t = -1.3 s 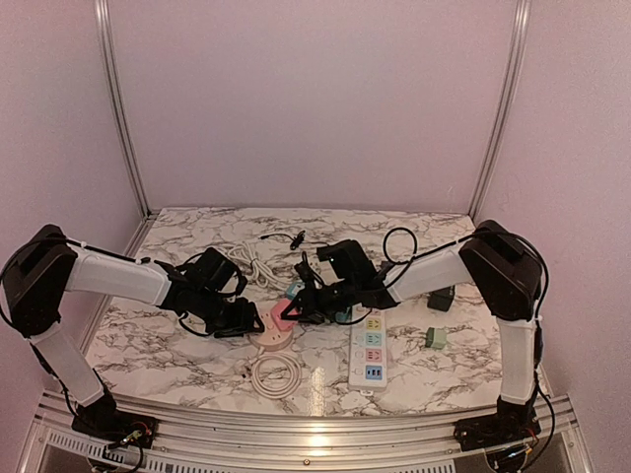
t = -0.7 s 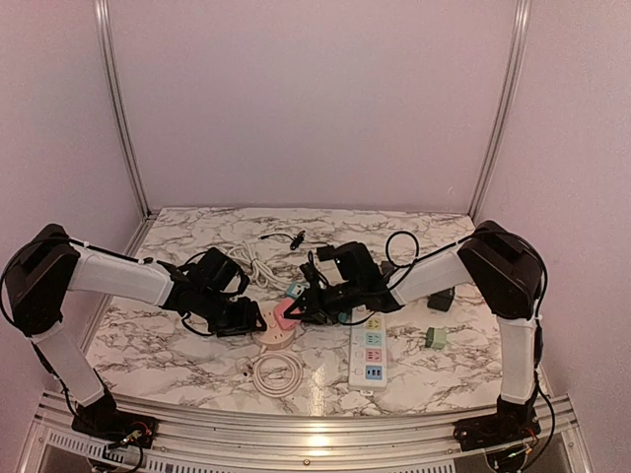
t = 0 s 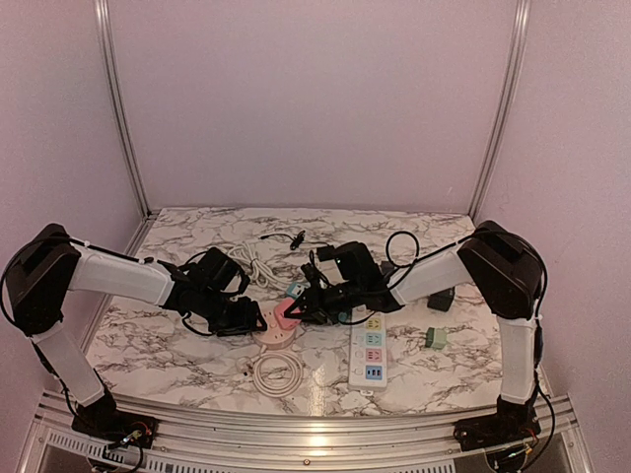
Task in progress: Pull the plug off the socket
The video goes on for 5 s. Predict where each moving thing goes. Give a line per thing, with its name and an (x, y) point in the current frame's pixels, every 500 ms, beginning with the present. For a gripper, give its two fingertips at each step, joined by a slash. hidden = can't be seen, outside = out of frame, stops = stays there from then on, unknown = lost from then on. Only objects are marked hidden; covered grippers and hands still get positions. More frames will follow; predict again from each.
pink cube plug: (287, 313) (286, 312) (278, 297) (274, 277) (310, 274) (384, 275) (454, 292) (477, 306) (475, 314) stops
robot's left gripper: (245, 335)/(264, 332) (245, 335)/(264, 332) (249, 333)/(268, 330) (245, 328)/(266, 325) (232, 322)/(253, 320) (241, 302)/(262, 300) stops
robot's right gripper: (284, 315)/(286, 317) (284, 314)/(287, 317) (268, 285)/(270, 287) (272, 285)/(274, 286) (303, 269)/(306, 269) (379, 279)/(384, 279) (460, 283)/(464, 284) (474, 306)/(479, 308) (477, 314)/(481, 315) (475, 314)/(484, 315) (467, 309)/(481, 313)

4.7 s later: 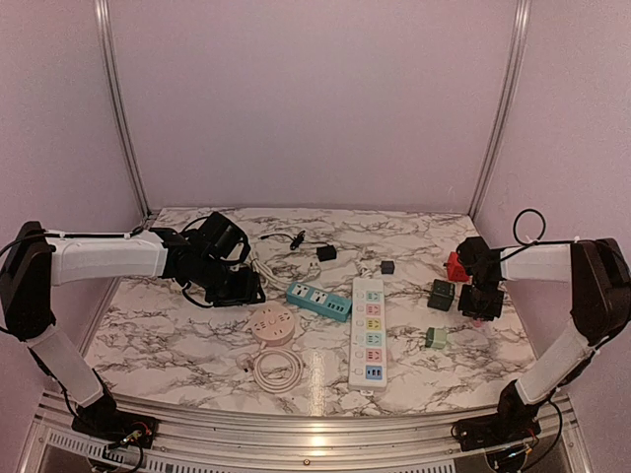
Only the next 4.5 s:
robot's left gripper: (242, 301)/(264, 299) (242, 301)/(264, 299) (241, 299)/(263, 296) (220, 263)/(256, 258) (170, 217)/(209, 206) (123, 251)/(161, 243) (103, 269)/(136, 257) (105, 273)/(137, 262) (113, 266)/(145, 257) (115, 265)/(147, 257)
robot's right gripper: (472, 314)/(483, 316) (465, 308)/(479, 311) (460, 297)/(477, 302) (452, 263)/(482, 273) (446, 217)/(481, 228) (476, 234)/(510, 242) (471, 271)/(504, 276) (457, 278)/(490, 277) (458, 262)/(492, 262) (458, 262)/(492, 261)

